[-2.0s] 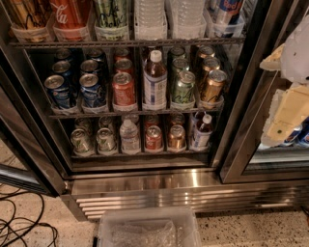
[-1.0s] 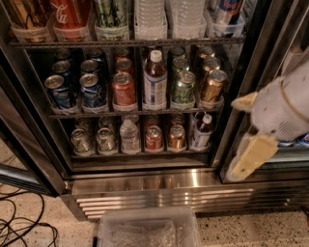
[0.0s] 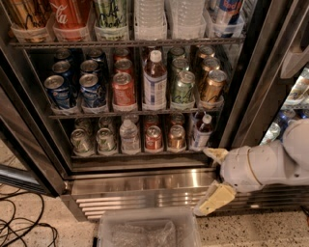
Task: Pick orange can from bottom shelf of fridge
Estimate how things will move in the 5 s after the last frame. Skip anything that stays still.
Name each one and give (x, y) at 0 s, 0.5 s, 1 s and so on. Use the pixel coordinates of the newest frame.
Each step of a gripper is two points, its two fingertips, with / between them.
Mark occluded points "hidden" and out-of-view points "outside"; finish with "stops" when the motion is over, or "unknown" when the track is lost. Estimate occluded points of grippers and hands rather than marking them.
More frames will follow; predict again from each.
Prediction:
robot gripper: (196, 213)/(203, 151) (192, 216)/(199, 154) (189, 215)/(199, 155) (185, 211)/(200, 154) (179, 206)/(202, 152) (166, 192)/(196, 146) (156, 183)/(188, 140) (155, 183)/(188, 143) (154, 183)/(188, 145) (151, 180)/(183, 147) (149, 177)/(179, 149)

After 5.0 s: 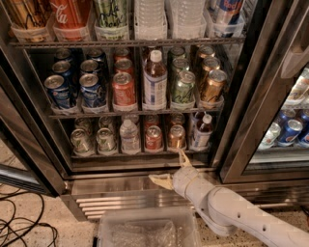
robot gripper: (149, 177)/(179, 149) (155, 164)/(174, 149) (158, 160)/(175, 149) (157, 160)/(180, 149) (156, 160)/(184, 148) (157, 158)/(186, 148) (161, 153)/(183, 146) (162, 149)/(182, 143) (163, 147)/(183, 142) (164, 146)/(185, 141) (166, 145)/(187, 140)

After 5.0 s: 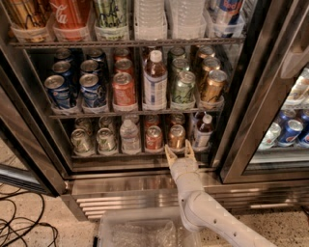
orange can: (176, 137) (176, 137) (176, 137) (176, 137) (176, 137) (175, 137) (175, 137) (177, 137) (184, 139) (196, 139) (216, 136)
orange can: (176, 127) (176, 127) (176, 127) (176, 127) (176, 127) (176, 127) (176, 127) (176, 127) (177, 131) (177, 138) (177, 137)
orange can: hidden hidden hidden hidden hidden hidden hidden hidden (173, 120) (174, 124) (174, 127)
robot gripper: (166, 145)/(187, 140) (167, 143)/(188, 138) (166, 138)/(187, 134) (165, 136)/(188, 131) (164, 135)/(188, 130) (164, 136)/(187, 131) (165, 136)/(186, 132) (166, 135)/(188, 132) (171, 138)/(196, 134) (180, 137)/(208, 132) (200, 135)/(229, 131)

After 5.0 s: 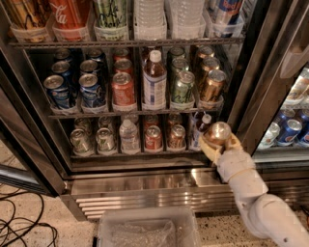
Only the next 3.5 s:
orange can: (216, 136) (214, 133) (208, 136) (198, 143) (189, 156) (184, 165) (182, 169) (182, 167)
robot gripper: (200, 135)/(229, 131) (197, 134)/(226, 128) (191, 139)/(221, 131) (181, 147)/(210, 135) (171, 162)/(197, 142) (165, 175)/(187, 148) (163, 179)/(178, 149) (162, 176)/(177, 145)

